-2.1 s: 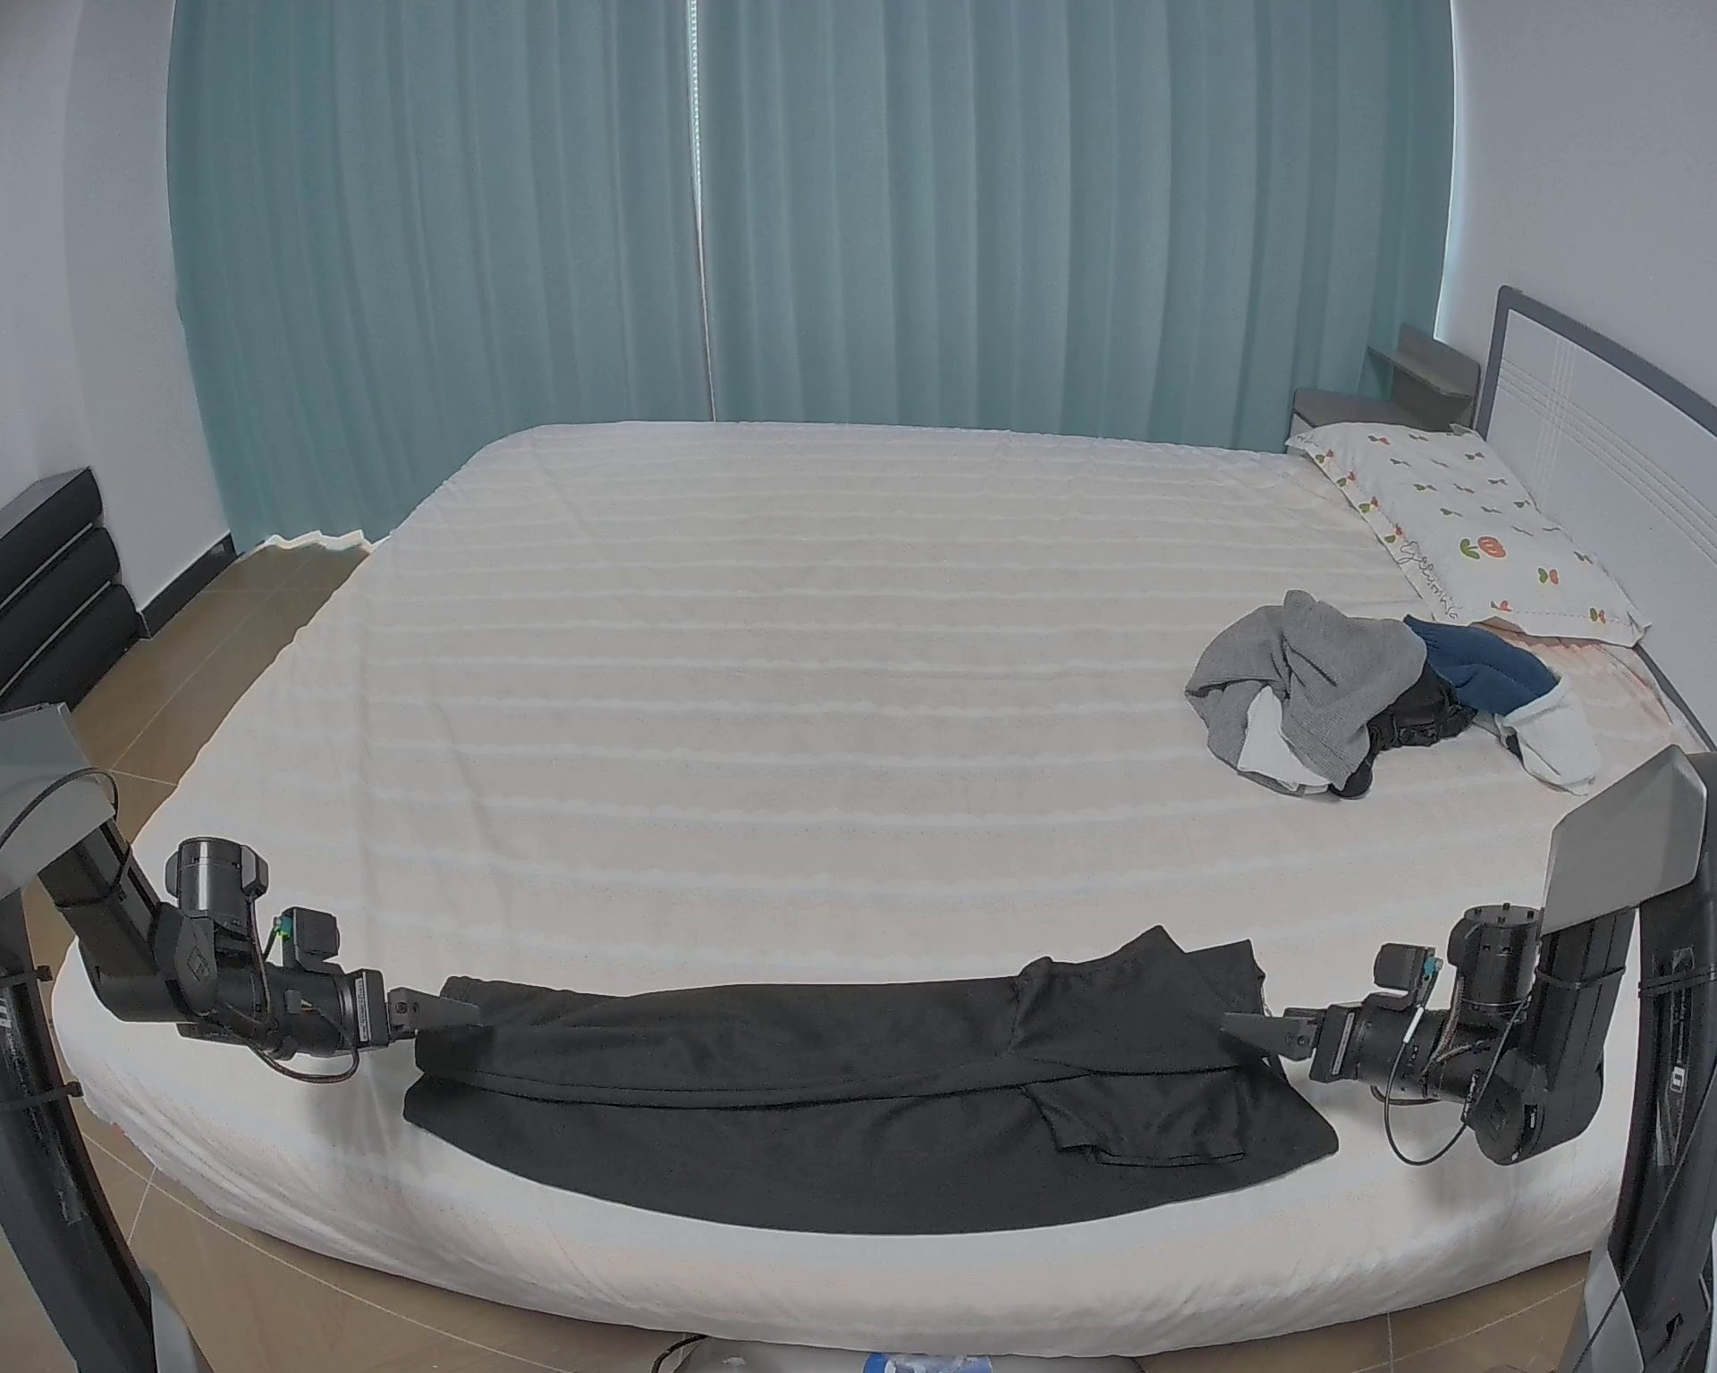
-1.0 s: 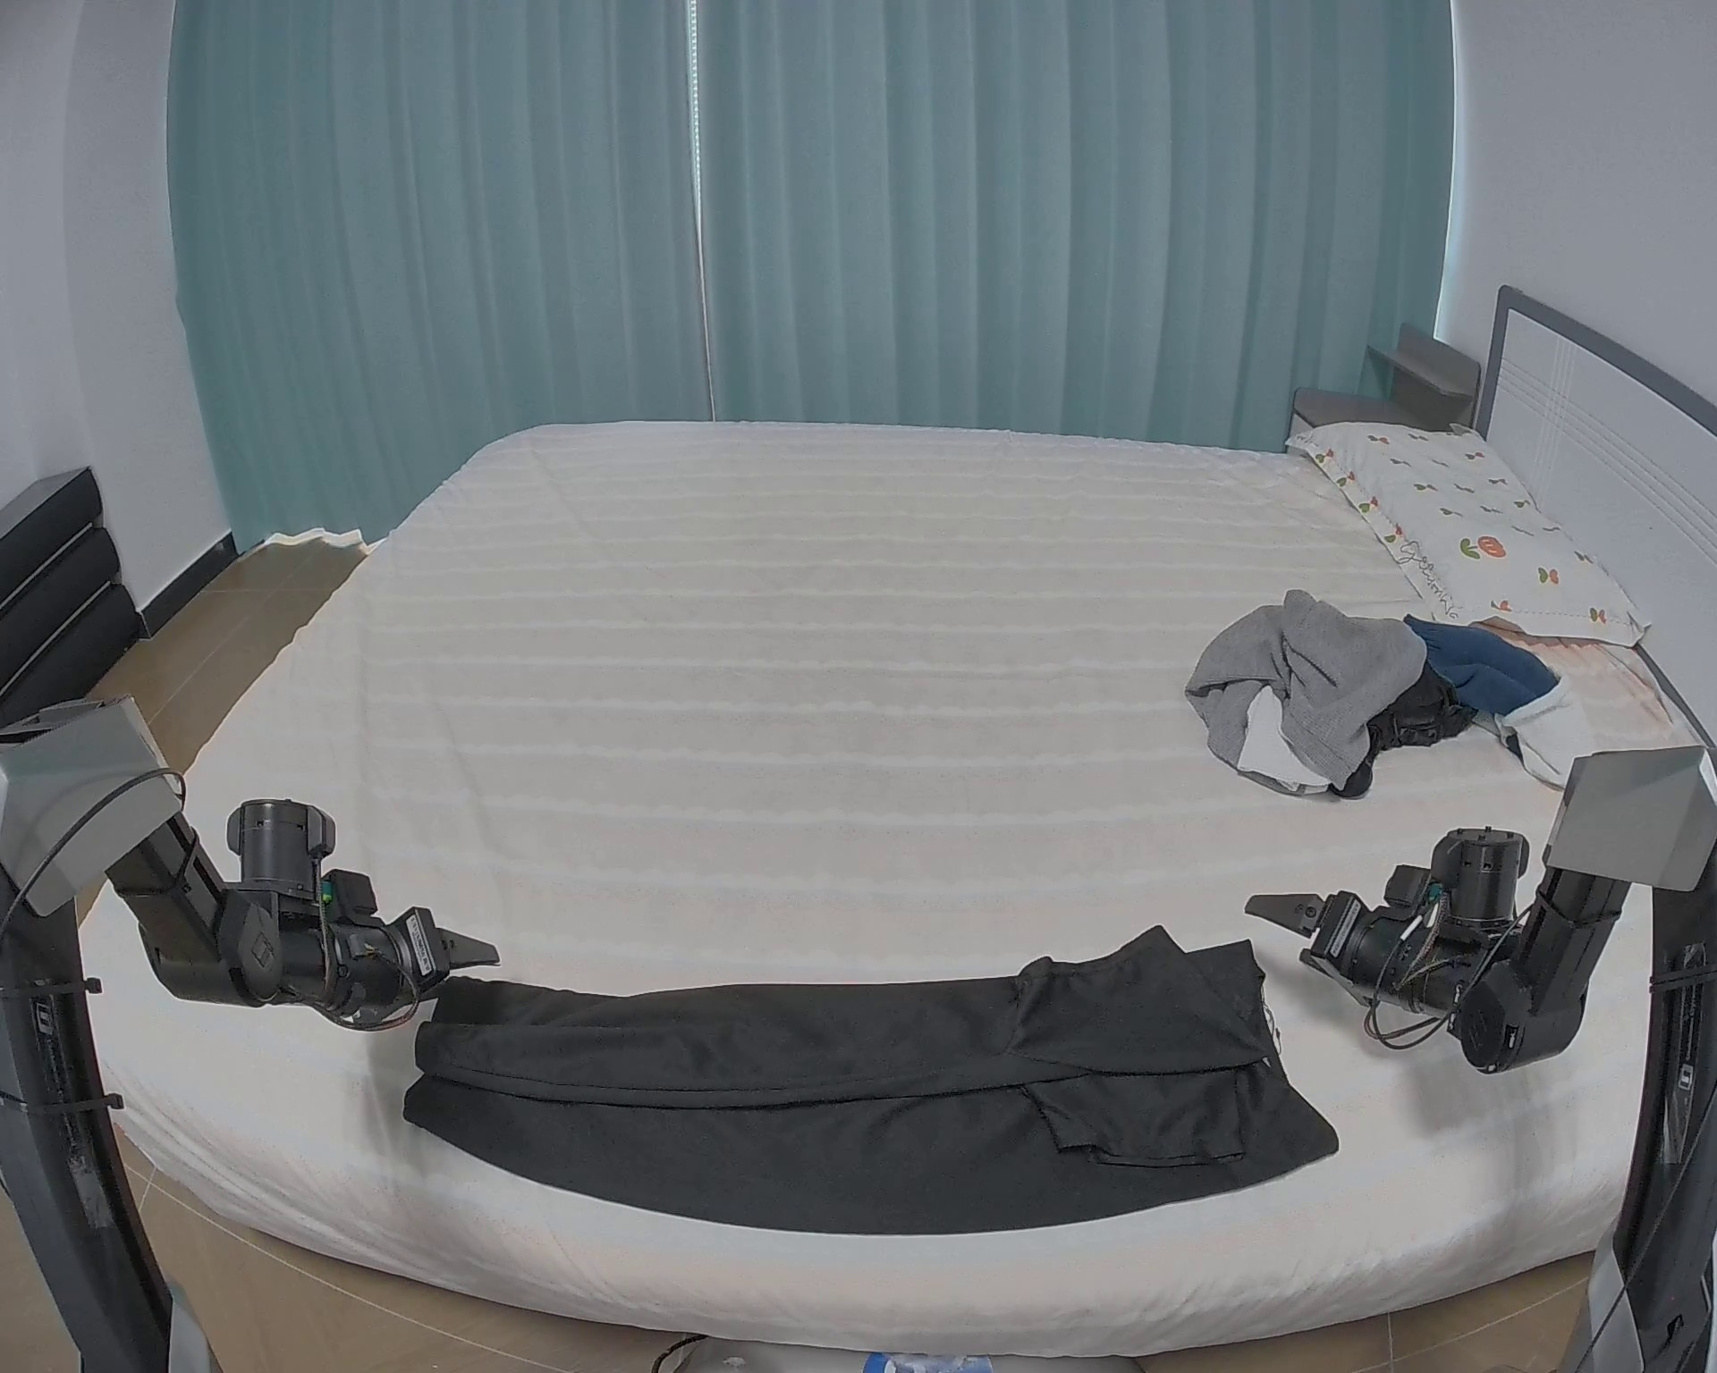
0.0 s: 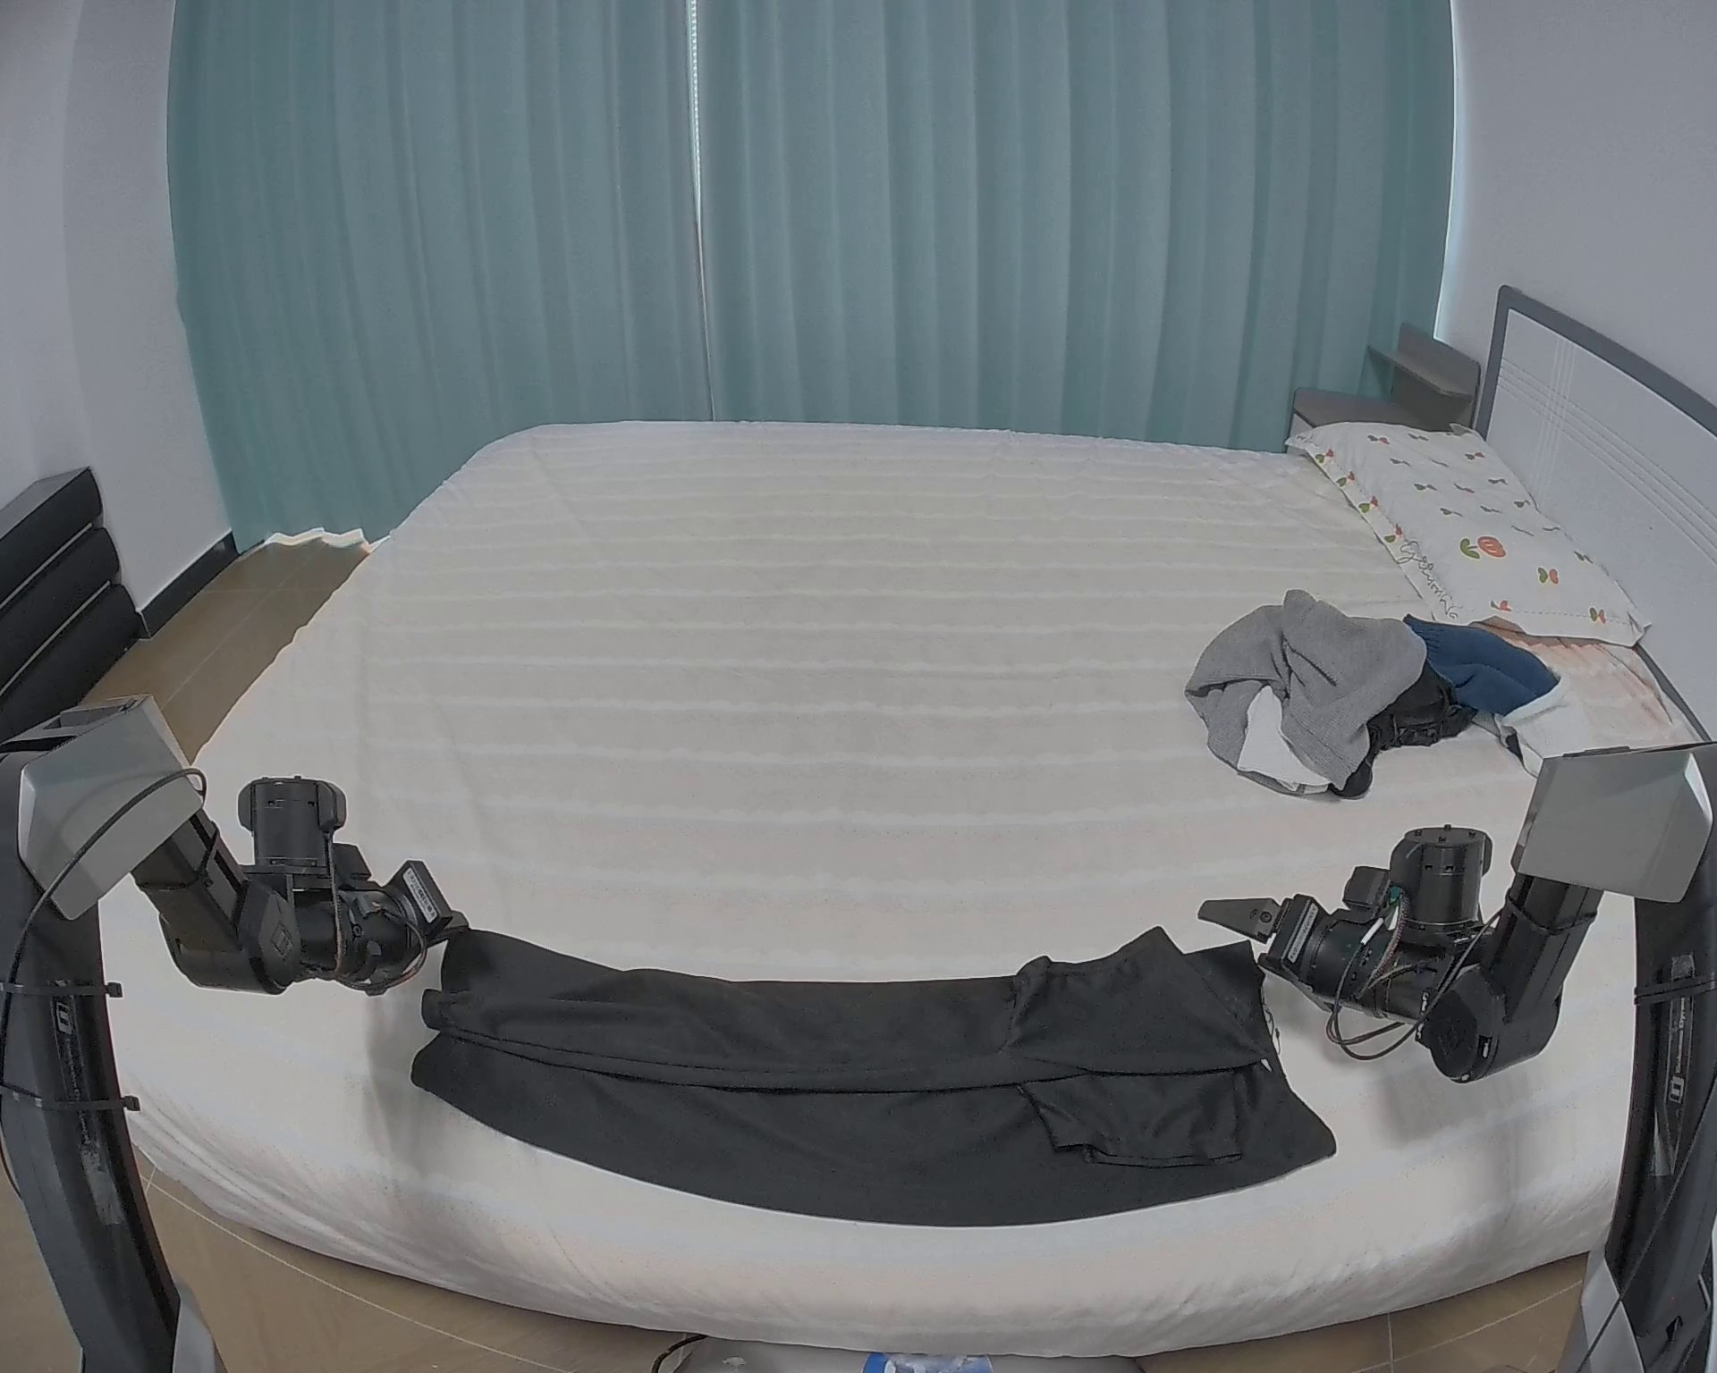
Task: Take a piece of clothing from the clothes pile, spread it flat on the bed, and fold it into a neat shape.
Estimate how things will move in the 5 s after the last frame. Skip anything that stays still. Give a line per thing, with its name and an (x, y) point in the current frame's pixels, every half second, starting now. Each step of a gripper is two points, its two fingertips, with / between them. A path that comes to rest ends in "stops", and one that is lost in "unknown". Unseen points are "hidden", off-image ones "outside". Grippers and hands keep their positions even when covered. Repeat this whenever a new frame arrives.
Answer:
black T-shirt: (885, 1078) (885, 1078) (885, 1078) (885, 1078) (885, 1076) (885, 1078) (885, 1078) (885, 1074) (888, 1057) (891, 1038) (891, 1038)
robot's left gripper: (461, 928)/(464, 924) (462, 930)/(465, 927) (461, 931)/(465, 927) (462, 933)/(465, 929) (462, 932)/(466, 928) (461, 935)/(468, 928) (430, 953)/(491, 884) (412, 963)/(467, 879) (398, 1054)/(451, 965) (420, 1049)/(492, 978) (440, 1082)/(512, 1021)
robot's right gripper: (1207, 898)/(1264, 947) (1209, 888)/(1267, 938) (1196, 915)/(1257, 962) (1199, 930)/(1237, 959) (1242, 918)/(1245, 921) (1237, 923)/(1244, 928) (1221, 865)/(1279, 916) (1249, 817)/(1306, 880) (1293, 888)/(1334, 980) (1272, 913)/(1312, 1005) (1255, 939)/(1298, 1027)

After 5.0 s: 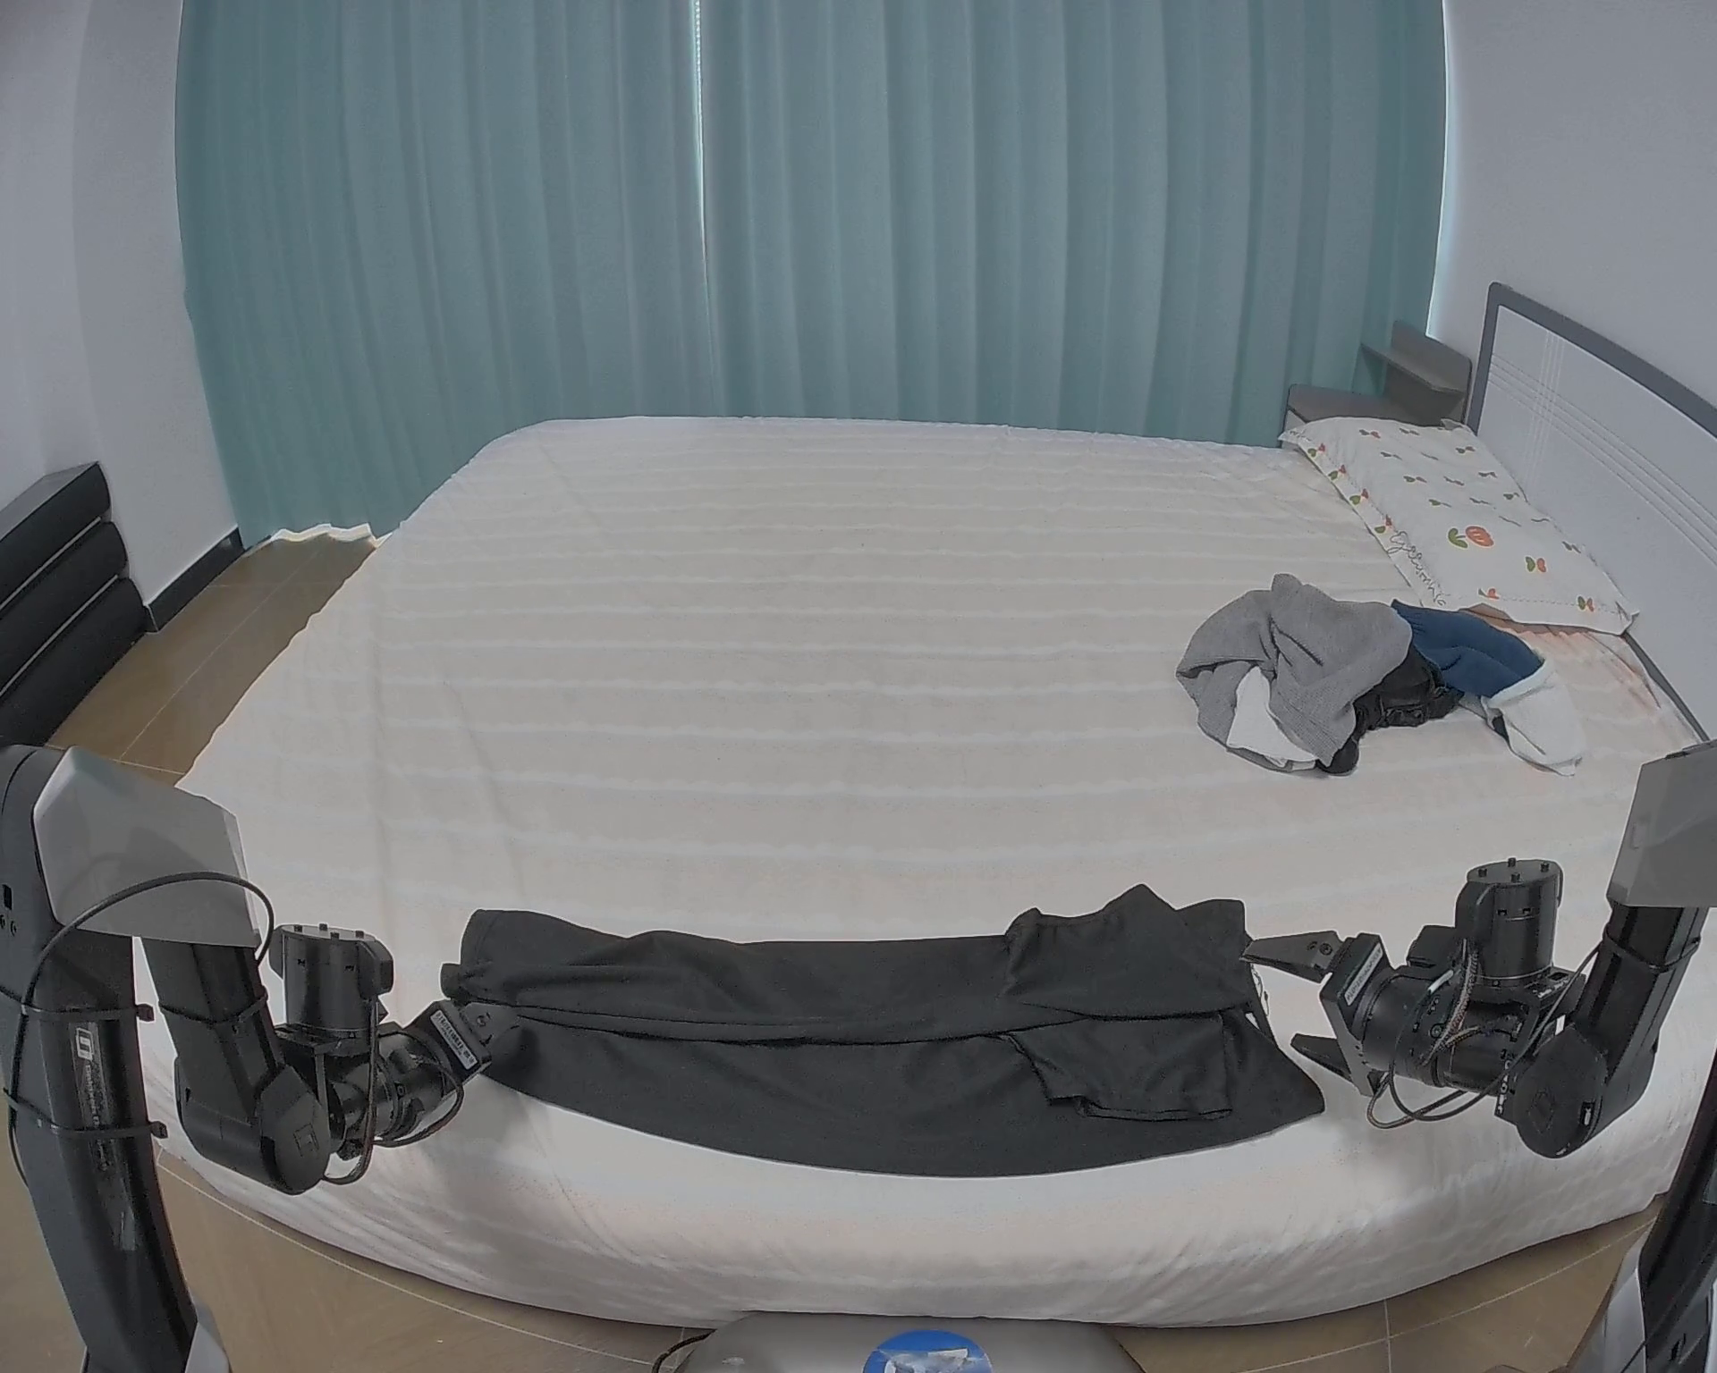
robot's left gripper: (440, 1082)/(512, 1021) (469, 1082)/(473, 1078) (453, 1107)/(457, 1103) (447, 1114)/(452, 1111) (446, 1115)/(451, 1111) (441, 1120)/(449, 1114) (383, 1118)/(466, 1059) (443, 1074)/(509, 988) (470, 1090)/(540, 1009) (468, 1072)/(539, 993) (477, 1025)/(490, 1012)
robot's right gripper: (1255, 939)/(1298, 1027) (1245, 993)/(1301, 1070) (1255, 1038)/(1323, 1101) (1245, 1056)/(1319, 1113) (1304, 1085)/(1308, 1088) (1317, 1080)/(1326, 1085) (1295, 1002)/(1370, 1057) (1297, 949)/(1357, 1022) (1273, 960)/(1329, 1038) (1260, 970)/(1318, 1048) (1236, 983)/(1298, 1058)

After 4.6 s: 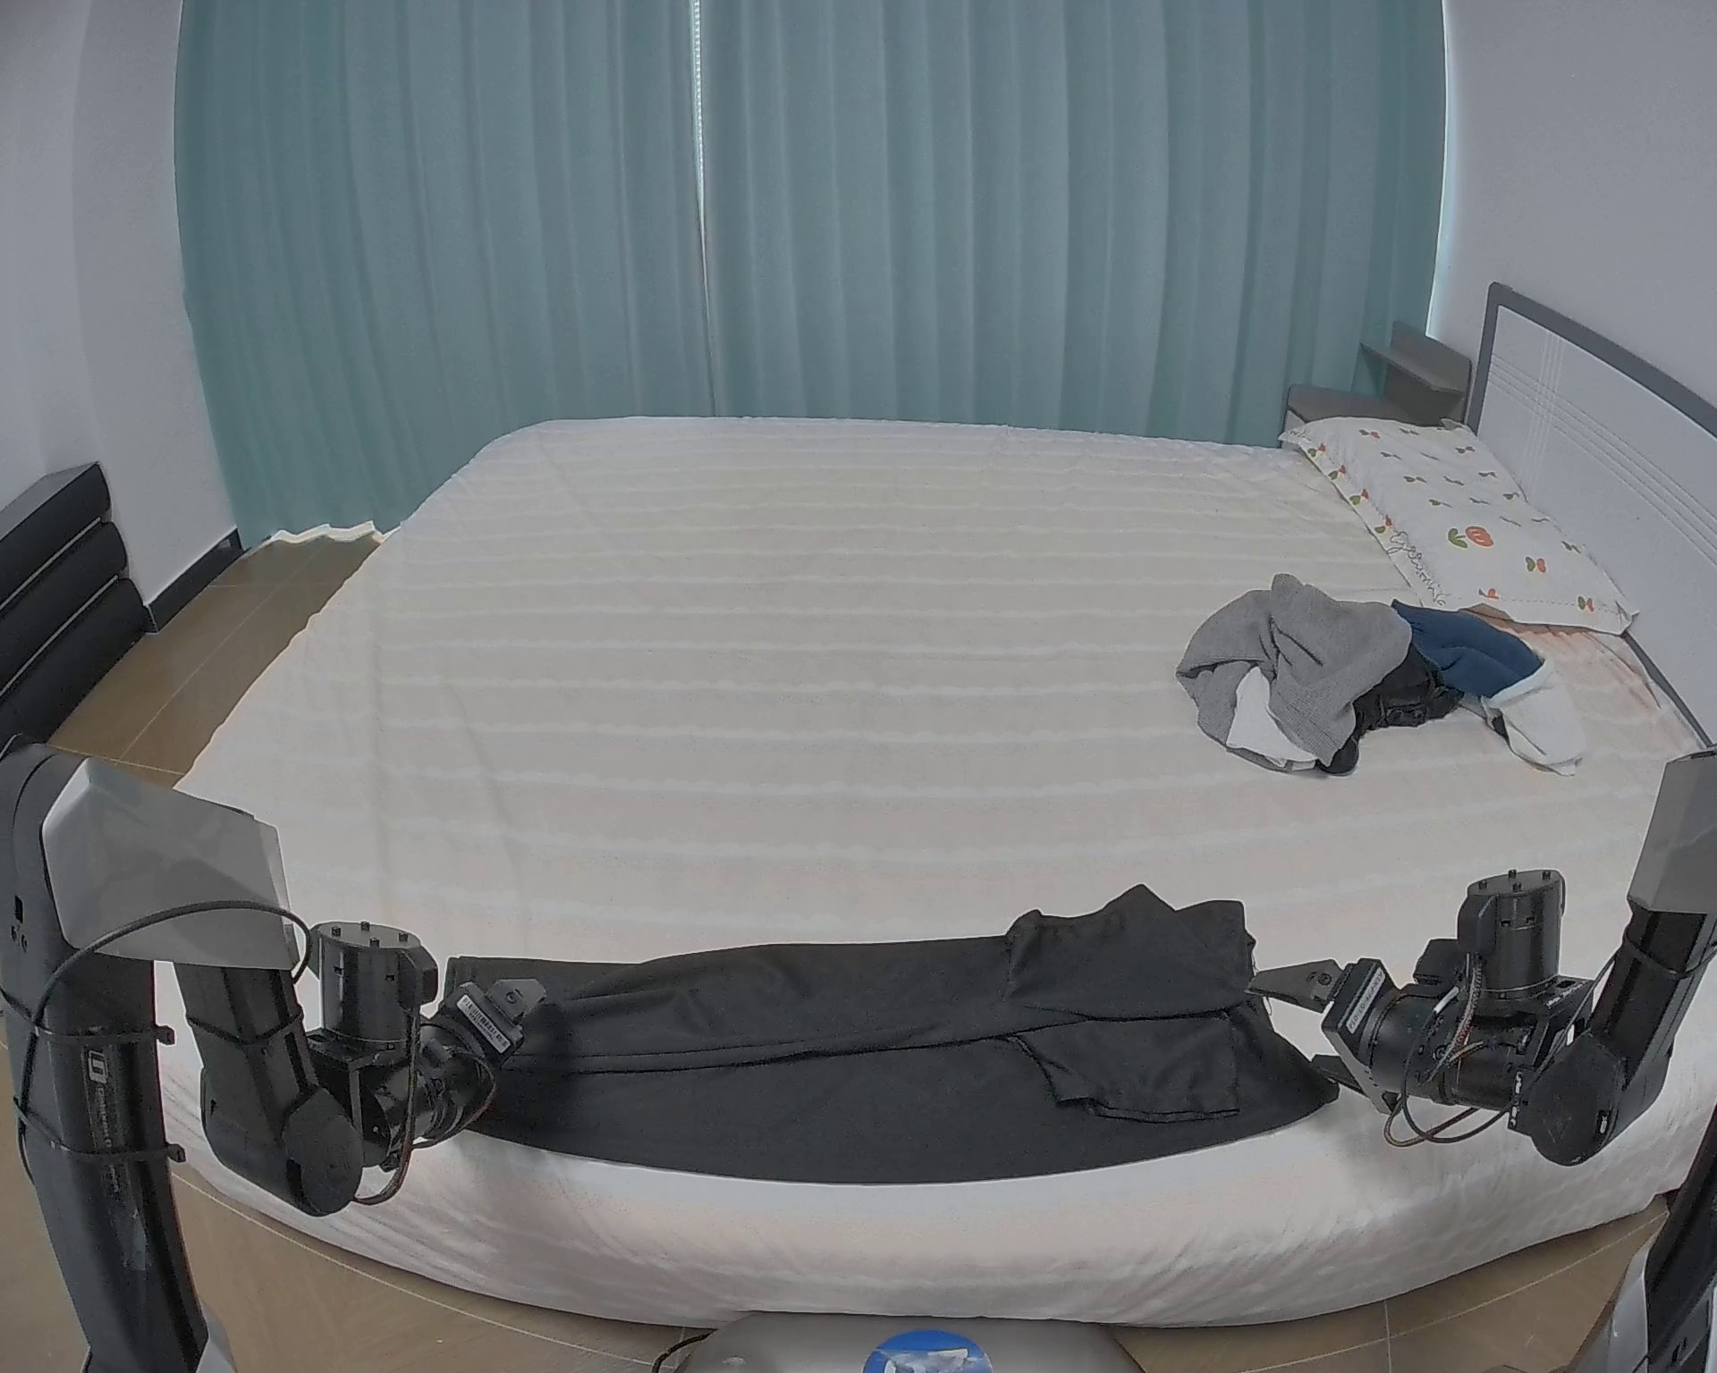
robot's left gripper: (463, 1069)/(535, 993) (476, 1014)/(481, 1009) (453, 951)/(457, 945) (464, 910)/(468, 904) (465, 913)/(469, 908) (468, 910)/(472, 904) (475, 836)/(479, 831) (474, 865)/(478, 859) (476, 949)/(480, 945) (458, 986)/(496, 954) (415, 960)/(483, 889)
robot's right gripper: (1259, 971)/(1317, 1049) (1234, 980)/(1296, 1055) (1213, 940)/(1280, 1019) (1172, 945)/(1240, 1027) (1158, 921)/(1224, 1003) (1194, 961)/(1198, 965) (1192, 851)/(1195, 856) (1199, 889)/(1202, 894) (1201, 968)/(1204, 972) (1198, 975)/(1210, 988) (1214, 897)/(1272, 984)

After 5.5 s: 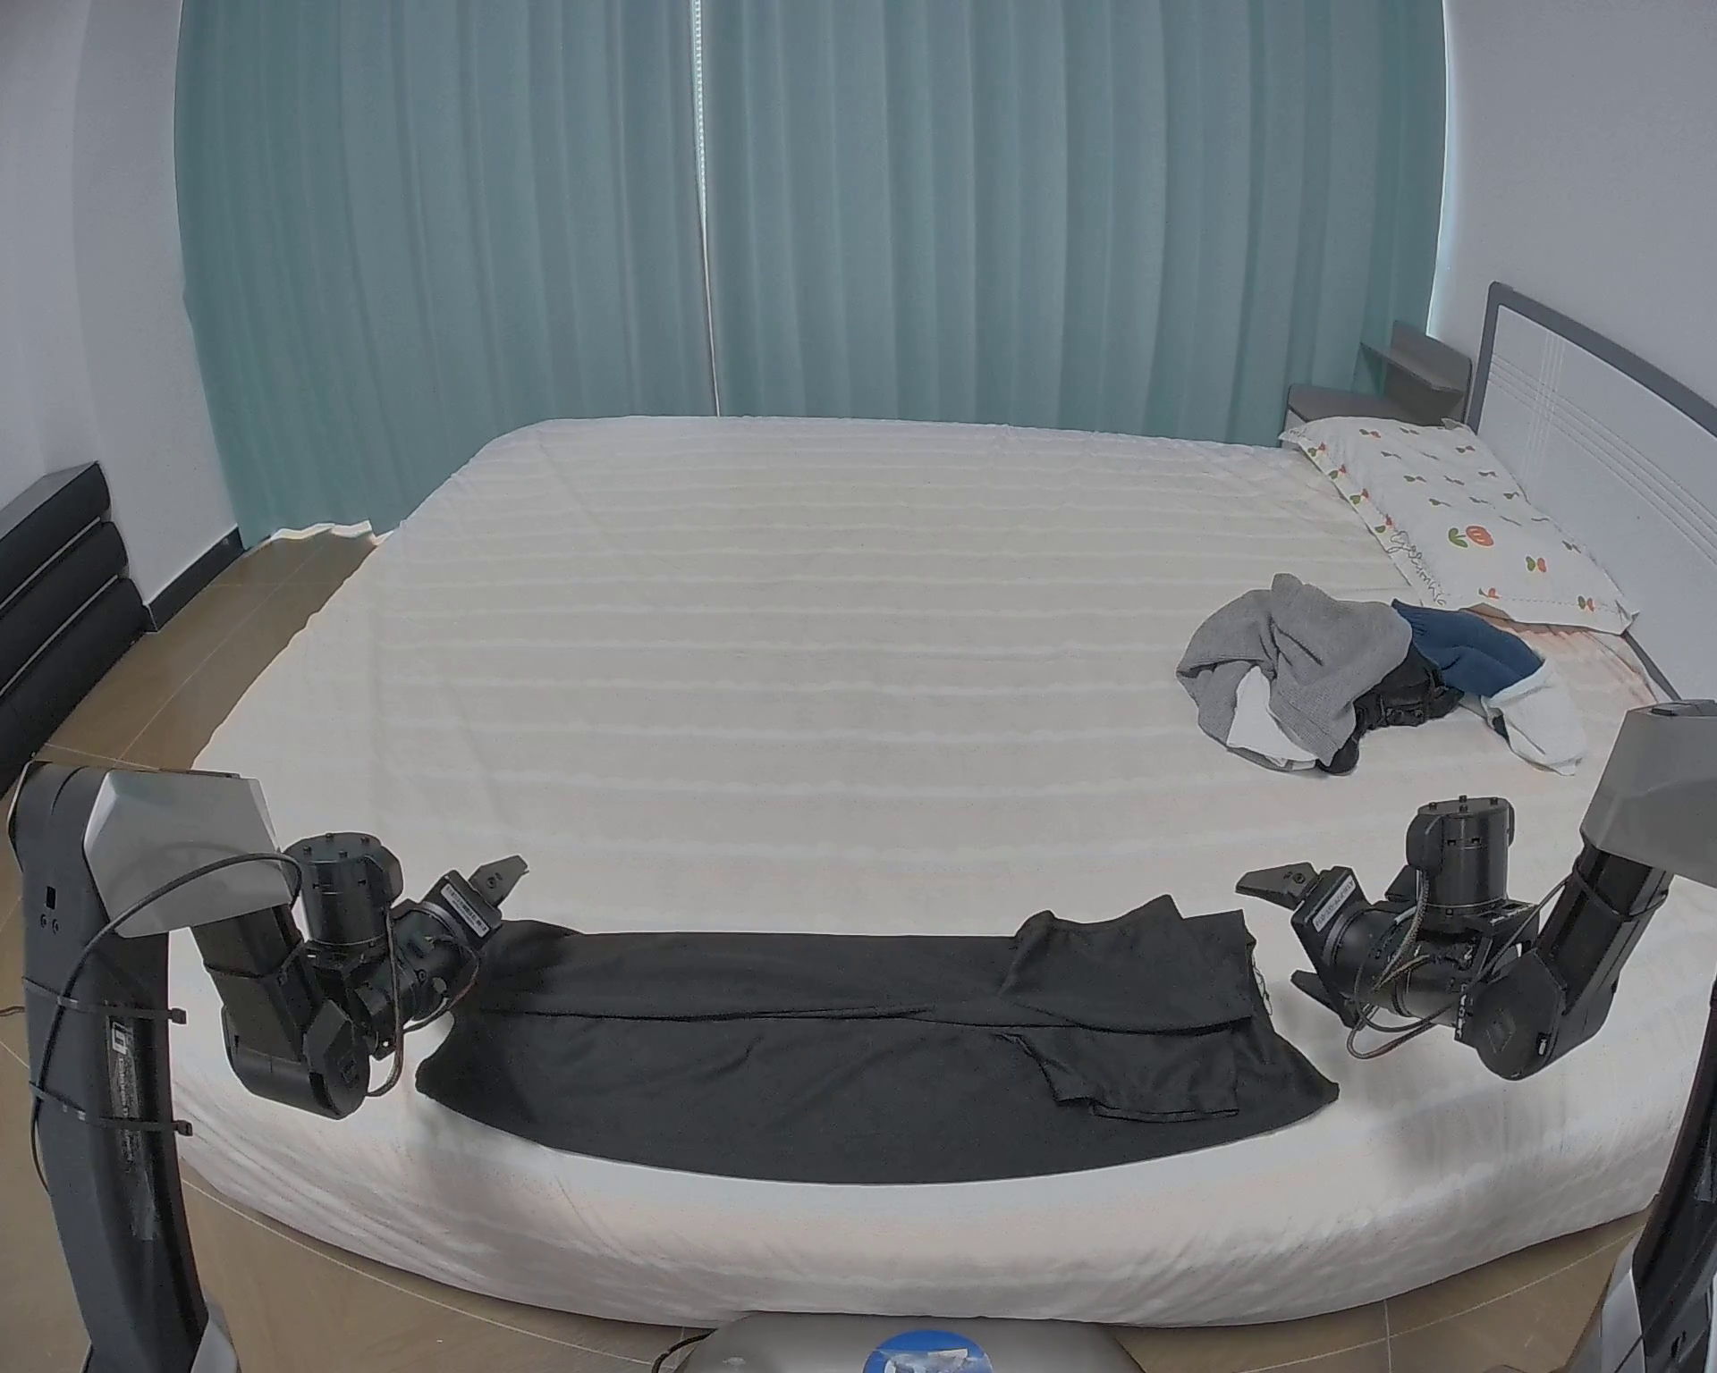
black T-shirt: (877, 1046) (877, 1046) (877, 1046) (877, 1046) (877, 1046) (877, 1046) (877, 1046) (875, 1031) (872, 1017) (851, 1013) (826, 1011)
robot's left gripper: (454, 936)/(518, 867) (467, 926)/(471, 922) (464, 935)/(473, 924) (403, 941)/(460, 863) (419, 960)/(499, 916) (453, 993)/(541, 973) (475, 1006)/(525, 995) (482, 985)/(490, 984) (481, 972)/(488, 969) (502, 941)/(510, 938) (506, 928)/(513, 924)
robot's right gripper: (1249, 873)/(1299, 964) (1237, 897)/(1289, 985) (1235, 900)/(1287, 988) (1244, 897)/(1295, 986) (1222, 921)/(1278, 1006) stops

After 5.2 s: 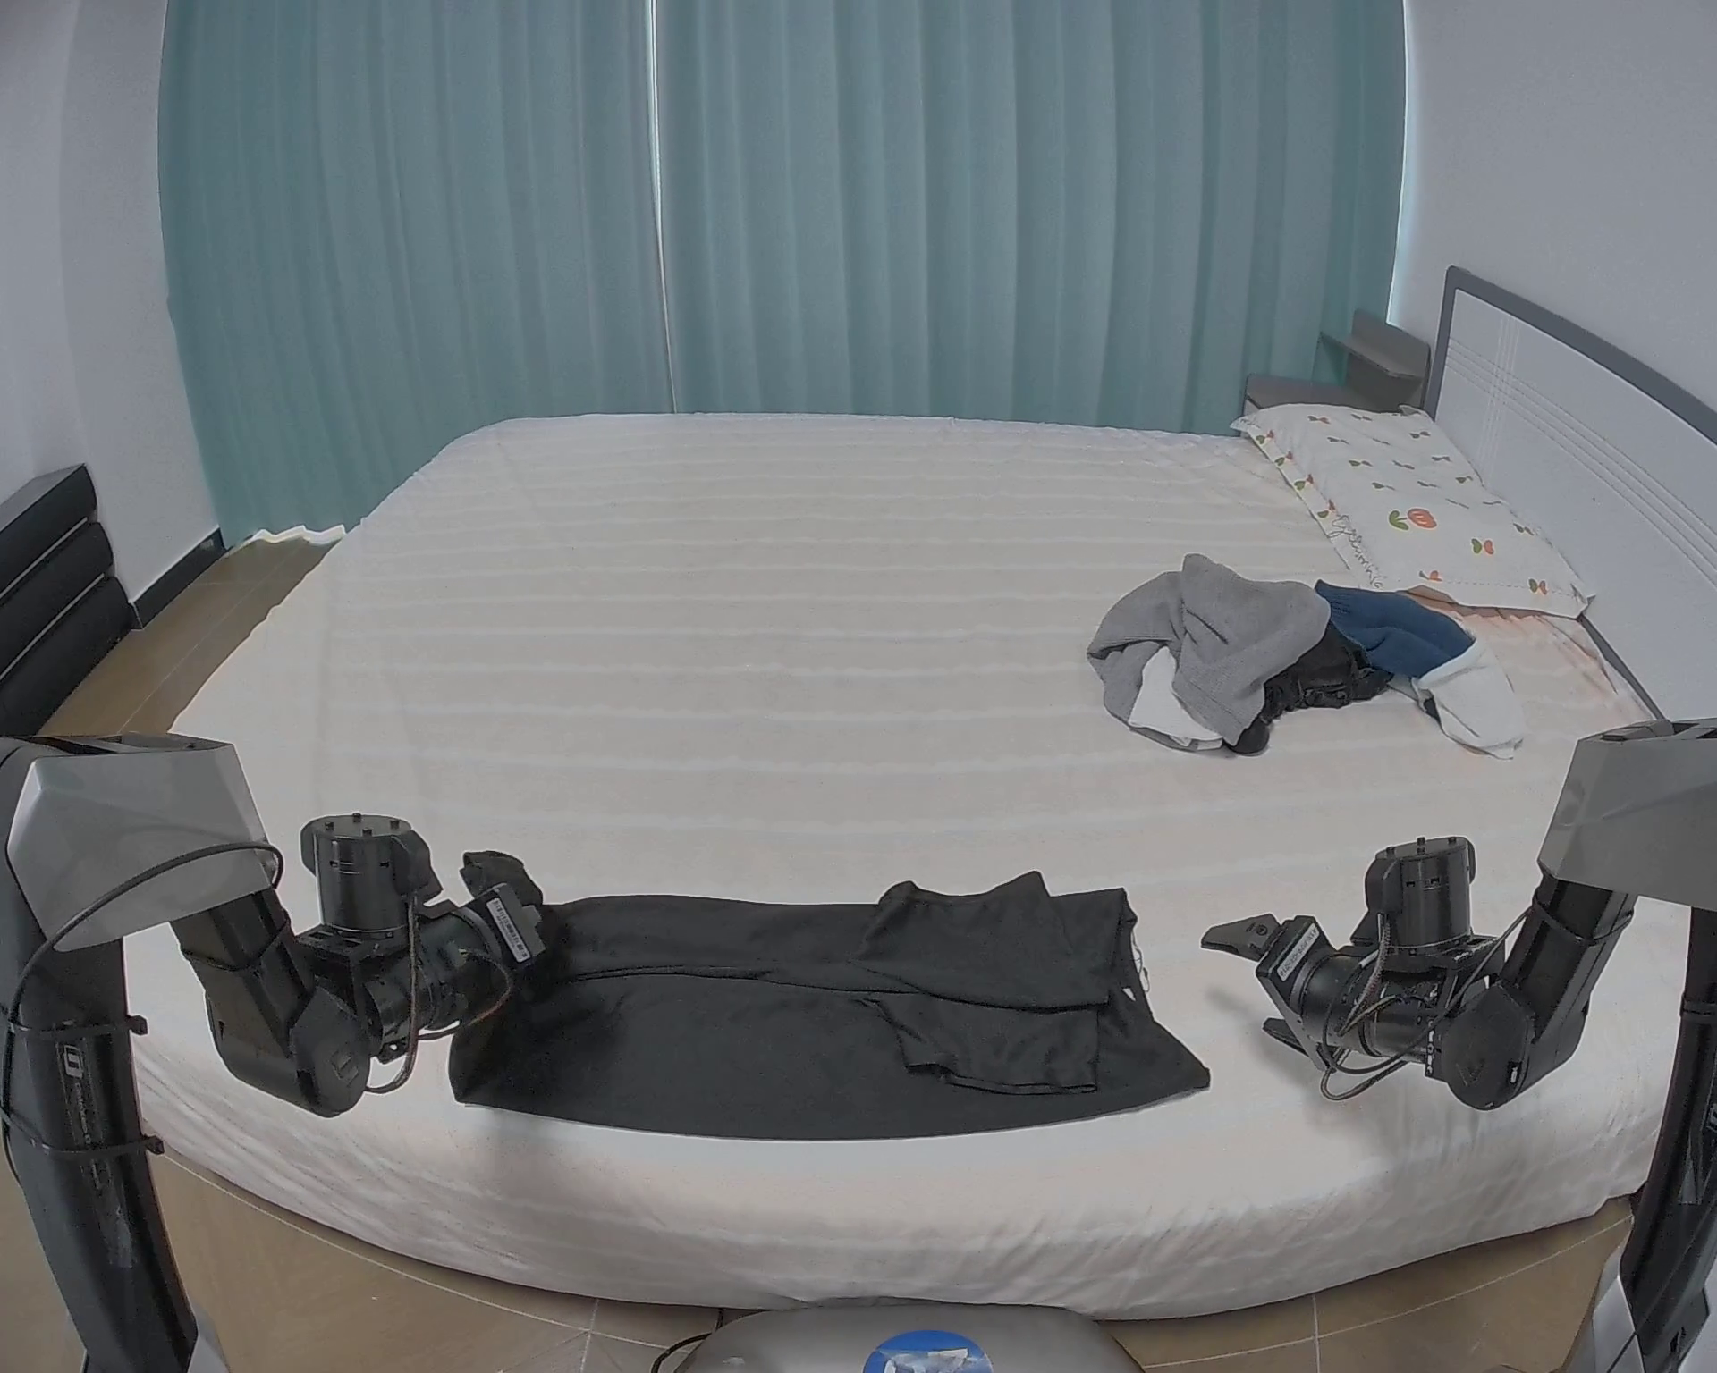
black T-shirt: (816, 1011) (754, 1009) (702, 1012) (677, 1015) (679, 1016) (682, 1002) (700, 980) (733, 977) (818, 978) (944, 979) (1029, 985)
robot's left gripper: (527, 922)/(534, 918) (594, 927)/(604, 923) (749, 924)/(760, 921) (795, 911)/(806, 908) (757, 933)/(877, 883) (649, 989)/(744, 902) (609, 972)/(670, 865) (567, 973)/(615, 865) stops
robot's right gripper: (1215, 926)/(1272, 1011) (1215, 925)/(1272, 1010) (1213, 929)/(1271, 1014) (1213, 931)/(1271, 1015) (1212, 932)/(1270, 1016) (1209, 938)/(1268, 1022) (1206, 944)/(1265, 1026) (1198, 949)/(1259, 1030) (1194, 942)/(1255, 1023) (1155, 932)/(1221, 1009) (1127, 918)/(1206, 990)

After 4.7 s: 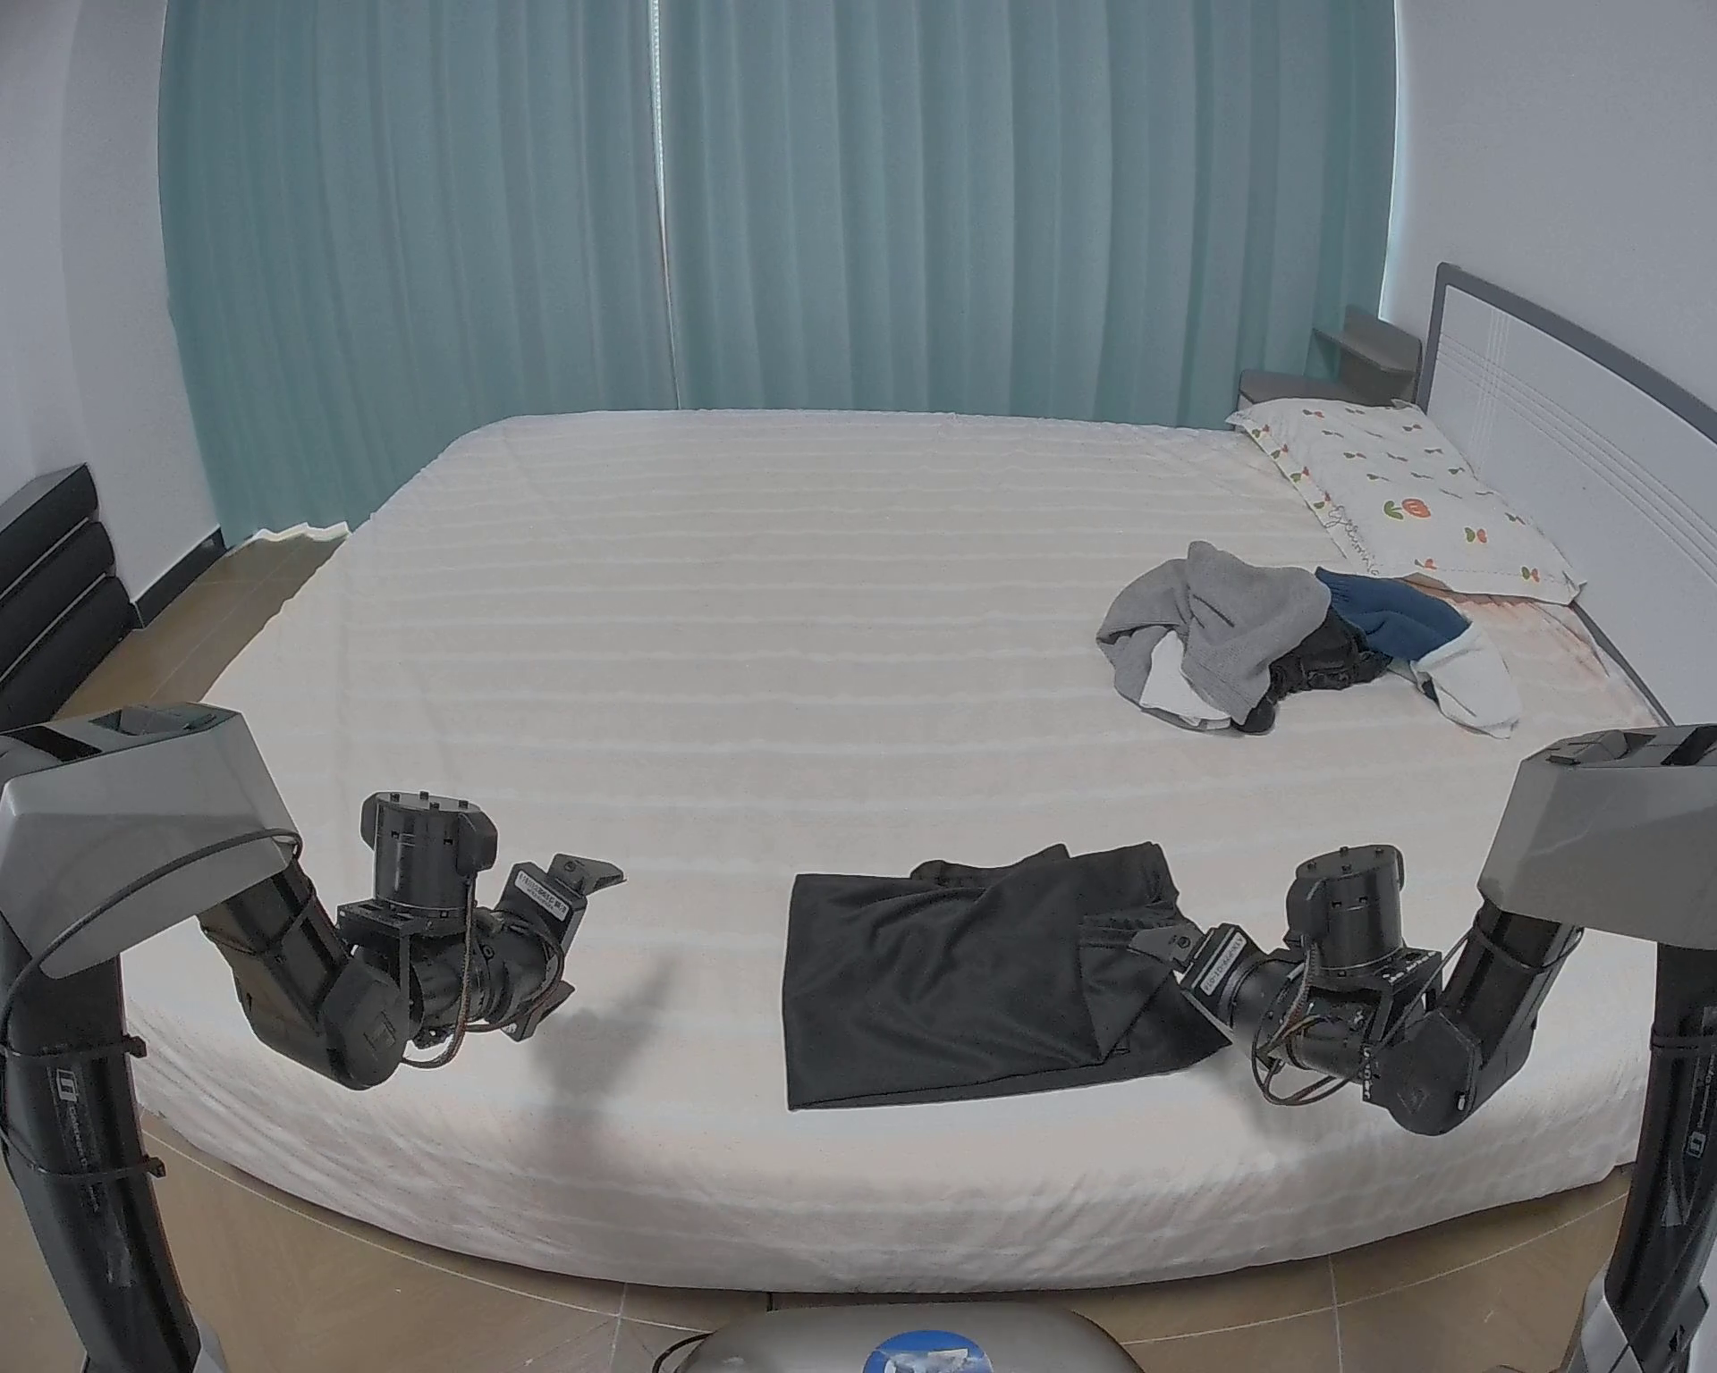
black T-shirt: (995, 979) (1041, 987) (1044, 990) (1044, 990) (1044, 990) (1044, 990) (1046, 990) (1049, 992) (1050, 1004) (1054, 1026) (1057, 1049)
robot's right gripper: (1143, 929)/(1216, 1003) (1131, 919)/(1216, 985) (1158, 955)/(1252, 1007) (1231, 989)/(1327, 1028) (1151, 917)/(1245, 967) (1147, 959)/(1244, 1003) (1235, 1015)/(1336, 1043) (1253, 988)/(1349, 1021) (1224, 865)/(1291, 939) (1209, 844)/(1261, 919) (1194, 848)/(1245, 922)

